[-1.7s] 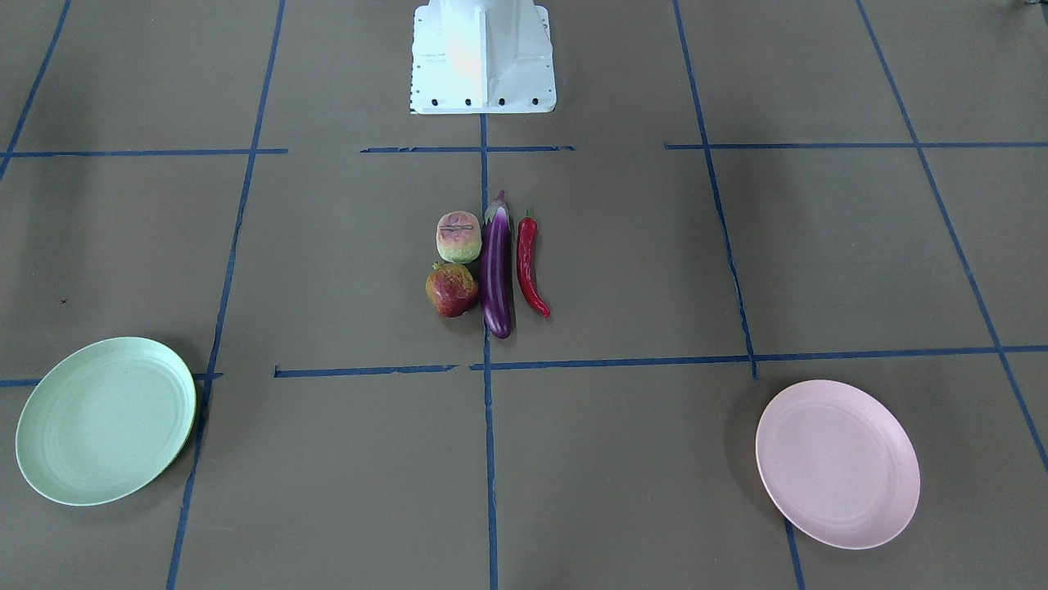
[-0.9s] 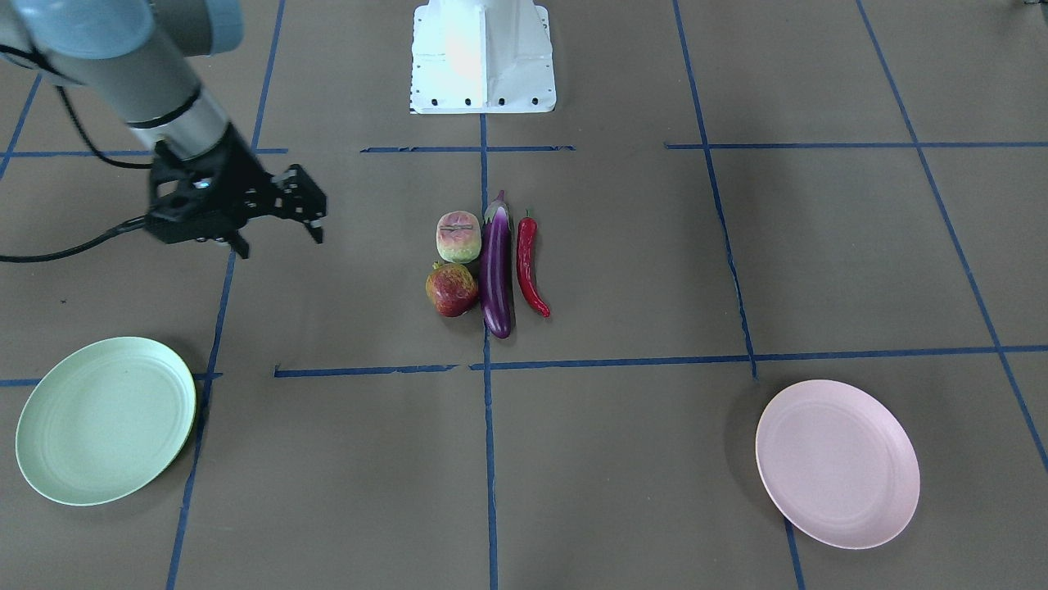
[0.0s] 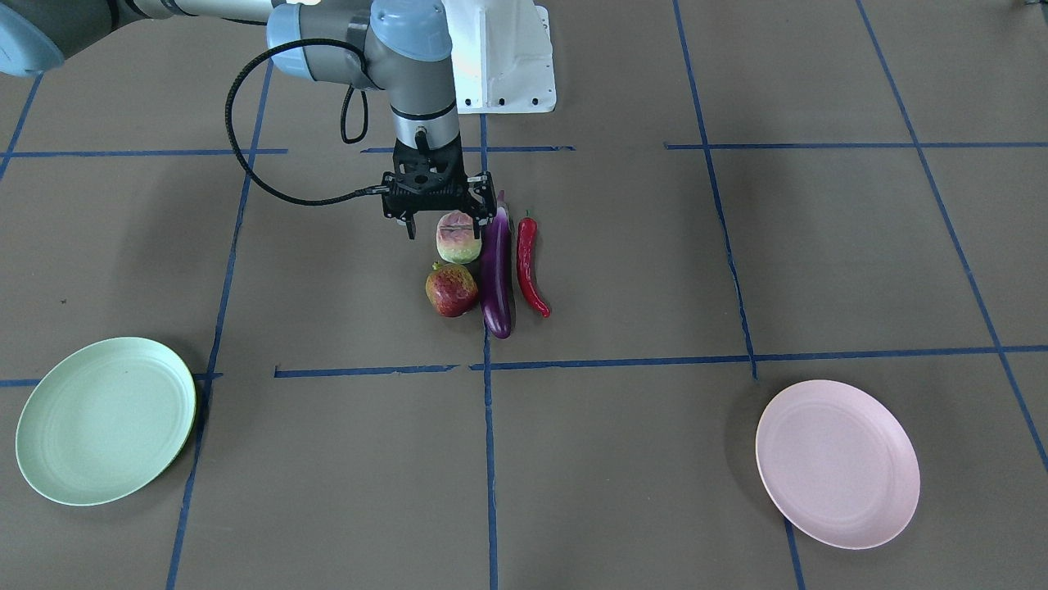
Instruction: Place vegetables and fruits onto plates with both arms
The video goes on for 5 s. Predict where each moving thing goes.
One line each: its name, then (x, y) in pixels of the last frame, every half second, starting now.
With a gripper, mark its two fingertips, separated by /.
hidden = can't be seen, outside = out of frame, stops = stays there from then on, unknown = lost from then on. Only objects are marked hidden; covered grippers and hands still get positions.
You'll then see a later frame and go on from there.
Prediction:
pink-green peach: (458, 238) (457, 239) (455, 240) (438, 246) (327, 284) (166, 331) (96, 360) (96, 369) stops
robot's right gripper: (476, 237)/(417, 237) (485, 236)/(428, 236) (480, 233)/(427, 233) (471, 238)/(429, 238) (354, 274)/(305, 280) (156, 324)/(100, 337) (115, 352)/(62, 367) (120, 356)/(69, 371) (149, 342)/(77, 367) (316, 323)/(246, 338) (488, 305)/(424, 312)

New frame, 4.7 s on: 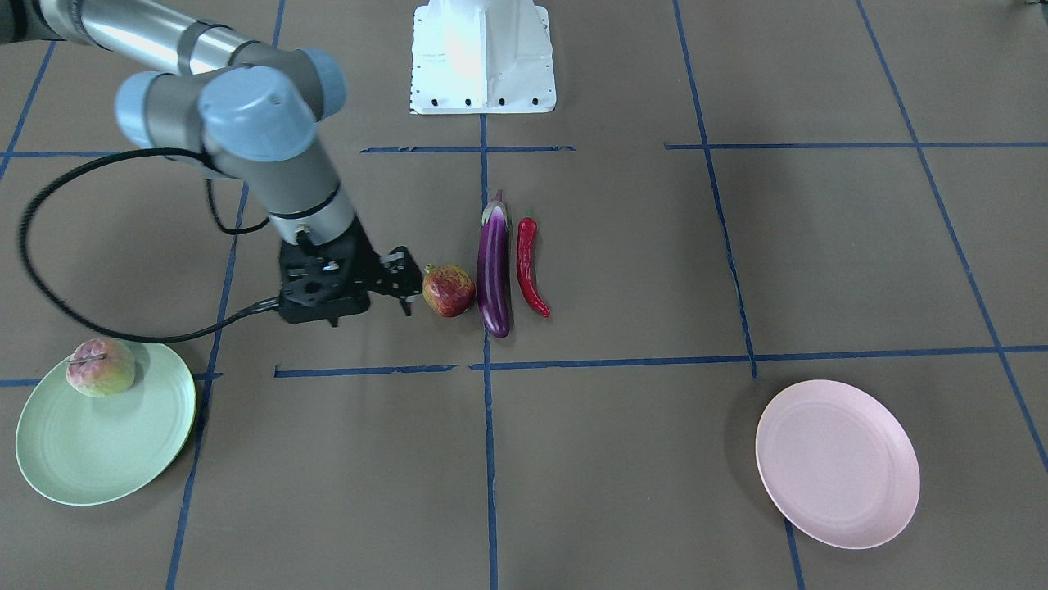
red pomegranate: (449, 290) (449, 290) (449, 290) (449, 290) (450, 290) (453, 290) (417, 305) (284, 356) (151, 408) (150, 399) (156, 393)
robot's right gripper: (407, 313)/(341, 323) (498, 301)/(437, 311) (477, 285)/(423, 308) (474, 279)/(421, 303) (476, 273)/(425, 297) (472, 275)/(424, 297) (471, 279)/(430, 298) (372, 342)/(318, 361) (179, 388)/(119, 412) (177, 380)/(124, 404) (183, 376)/(115, 405)

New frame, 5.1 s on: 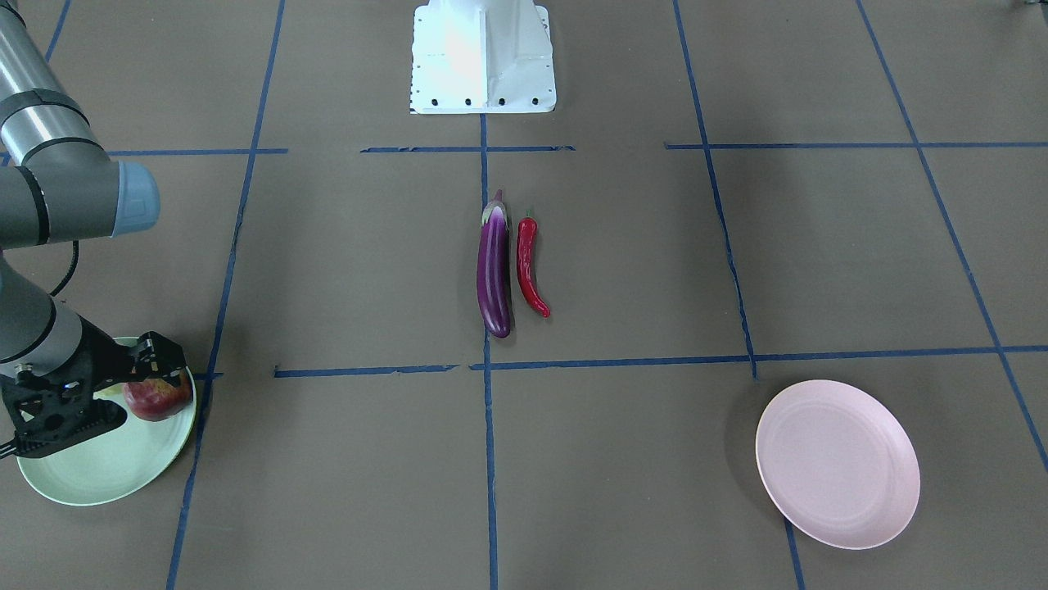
purple eggplant: (495, 269) (495, 269) (495, 269) (495, 269) (495, 269) (495, 269) (495, 269) (495, 269) (549, 313) (613, 365) (719, 421)
robot's left gripper: outside outside outside (948, 240)/(884, 217) (689, 236)/(630, 226) (523, 248)/(466, 250) (508, 257)/(453, 261) (515, 263)/(463, 267) (501, 277)/(478, 278) (561, 332)/(539, 335) (772, 448)/(748, 451)
robot's right gripper: (173, 381)/(99, 410) (20, 362)/outside outside outside stops

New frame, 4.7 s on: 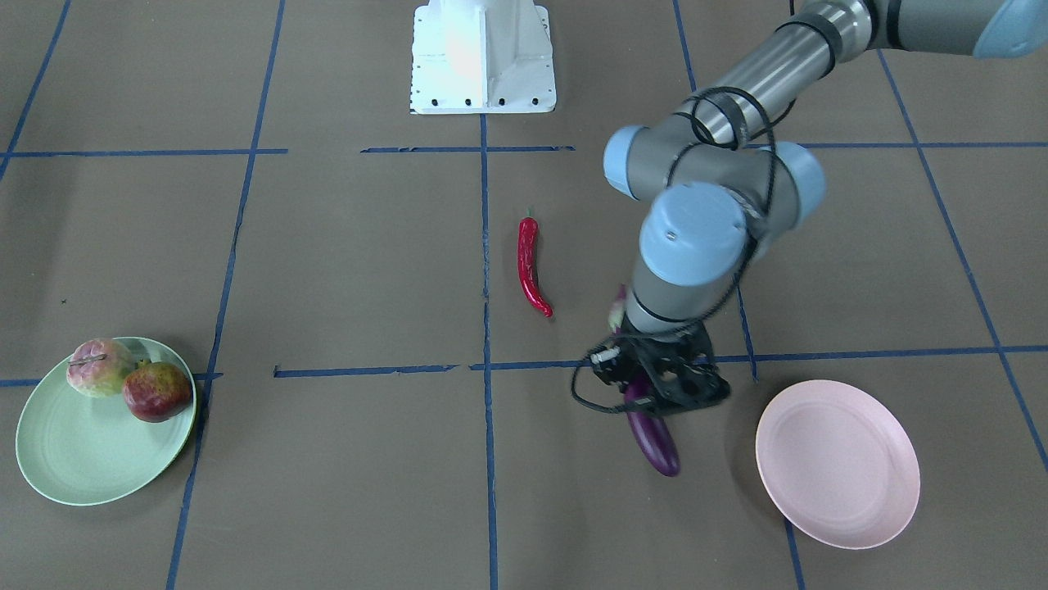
purple eggplant: (640, 387) (778, 446) (830, 472) (819, 473) stops
red chili pepper: (529, 267) (529, 267) (529, 267) (529, 267) (529, 267) (529, 267) (529, 267) (551, 284) (581, 306) (665, 362) (771, 430)
robot's left gripper: (644, 384)/(622, 388) (831, 471)/(807, 473) (851, 473)/(800, 474) (787, 397)/(717, 401) (628, 295)/(568, 299) (565, 254)/(512, 255) (551, 243)/(508, 242) (542, 239)/(508, 238) (558, 266)/(543, 267) (709, 354)/(692, 358) (894, 434)/(873, 434)

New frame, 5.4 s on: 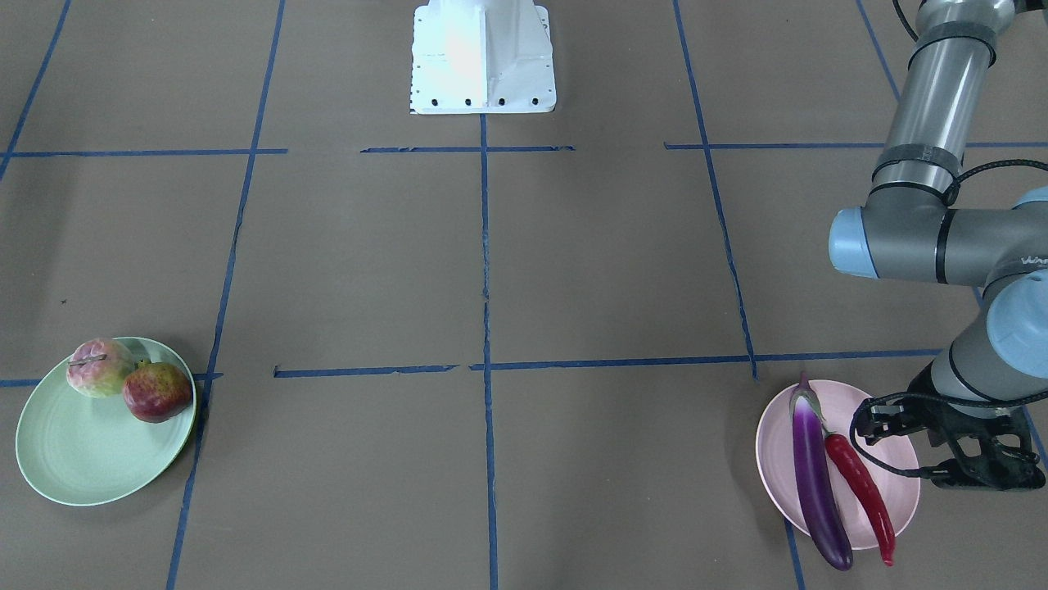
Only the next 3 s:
robot's left gripper: (928, 446)/(879, 444) (1032, 410)/(957, 396) outside outside outside outside outside

